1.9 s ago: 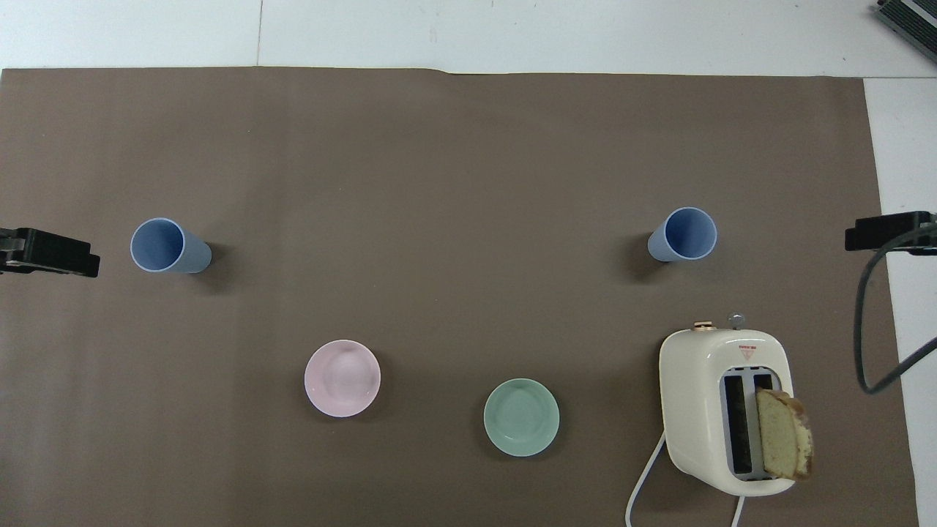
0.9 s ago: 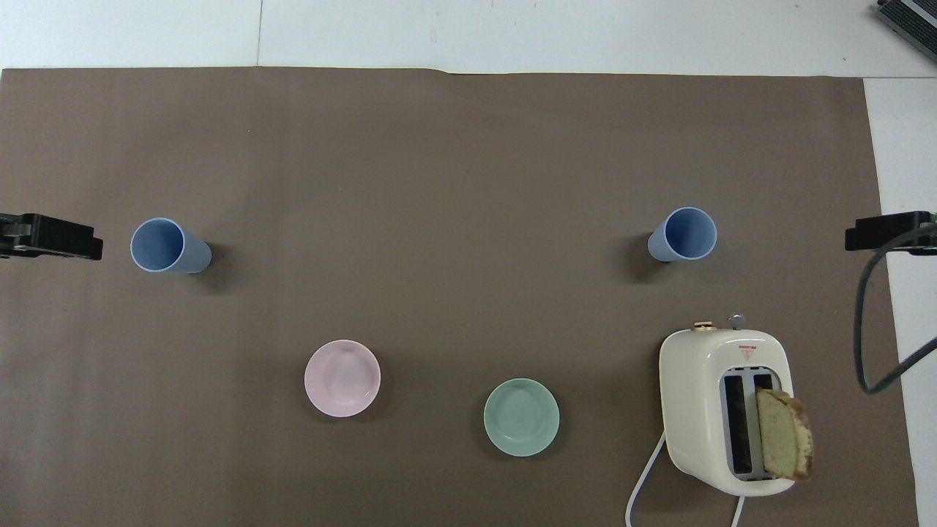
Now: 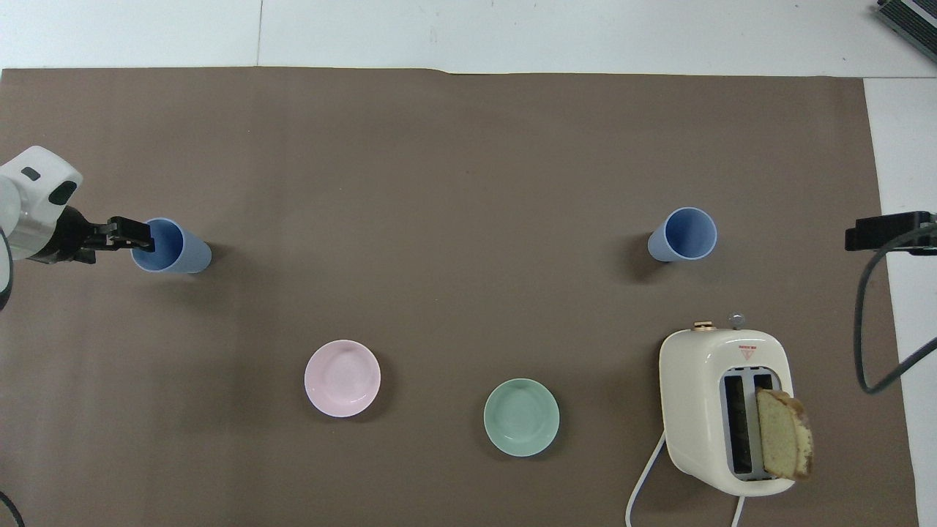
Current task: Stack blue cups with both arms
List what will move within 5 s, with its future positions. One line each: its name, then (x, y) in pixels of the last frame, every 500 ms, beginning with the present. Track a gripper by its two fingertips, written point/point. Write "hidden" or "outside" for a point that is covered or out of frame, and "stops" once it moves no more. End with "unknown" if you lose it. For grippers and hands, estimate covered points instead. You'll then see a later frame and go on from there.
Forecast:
blue cup: (170, 246) (171, 245) (171, 235) (235, 219) (382, 220) (416, 229) (436, 238) stops
robot's left gripper: (145, 243)/(88, 255) (160, 251)/(130, 258) (145, 237)/(142, 237) (206, 205)/(203, 206) (373, 228)/(371, 229) (405, 236)/(403, 236) (415, 242)/(413, 242) (418, 241)/(409, 244) (414, 214)/(363, 231) (305, 183)/(243, 201) (197, 201)/(125, 206)
robot's right gripper: outside/(854, 240) outside/(854, 240) outside/(854, 240) outside/(854, 240) outside/(854, 240) outside/(854, 240) outside/(854, 240) outside/(854, 240) outside/(852, 248) (885, 249)/(805, 246) (794, 225)/(731, 223)

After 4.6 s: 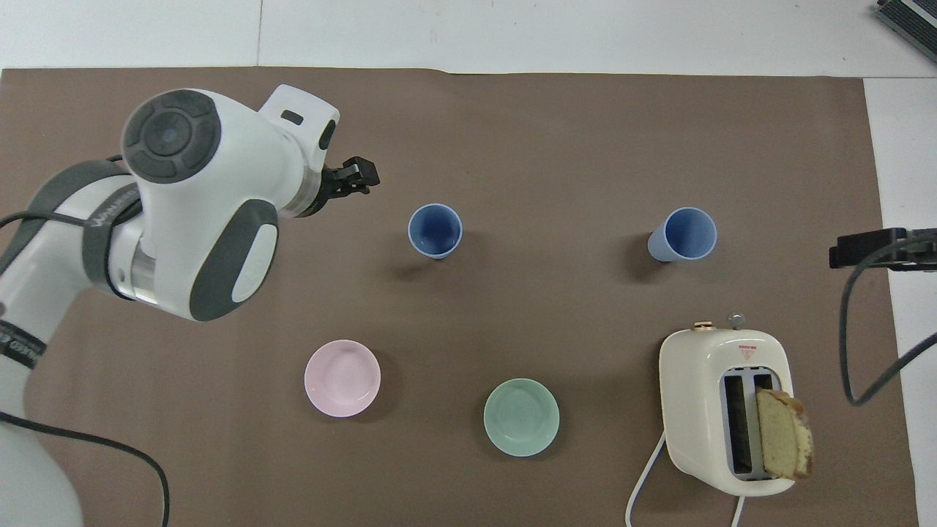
blue cup: (682, 236) (682, 236) (682, 236) (682, 236) (682, 236) (664, 220) (594, 191) (500, 187) (466, 203) (450, 210) (443, 214)
robot's left gripper: (291, 184)/(227, 201) (188, 204)/(116, 208) (143, 242)/(63, 238) (108, 262)/(19, 258) (114, 258)/(26, 257) (113, 264)/(24, 263) (111, 272)/(22, 271) (111, 273)/(22, 272) (112, 276)/(23, 275) stops
robot's right gripper: (874, 247)/(796, 245) (787, 221)/(725, 219) (749, 221)/(693, 220) (742, 228)/(688, 227) (719, 226)/(690, 228) (693, 216)/(690, 216) (614, 180)/(612, 180) (519, 195)/(516, 195) (479, 218)/(476, 218) (471, 216)/(468, 216) (468, 218)/(465, 218)

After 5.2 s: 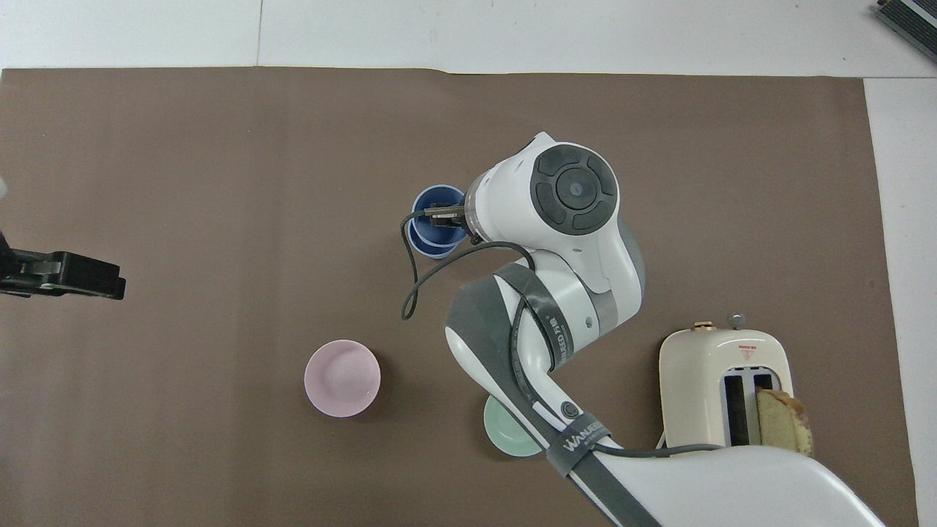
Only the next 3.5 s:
robot's right gripper: (468, 219)/(465, 219) (469, 224)/(467, 224) (480, 222)/(454, 222) (503, 215)/(446, 213) (573, 190)/(511, 182) (687, 173)/(620, 159) (814, 168)/(735, 160) outside/(854, 177)

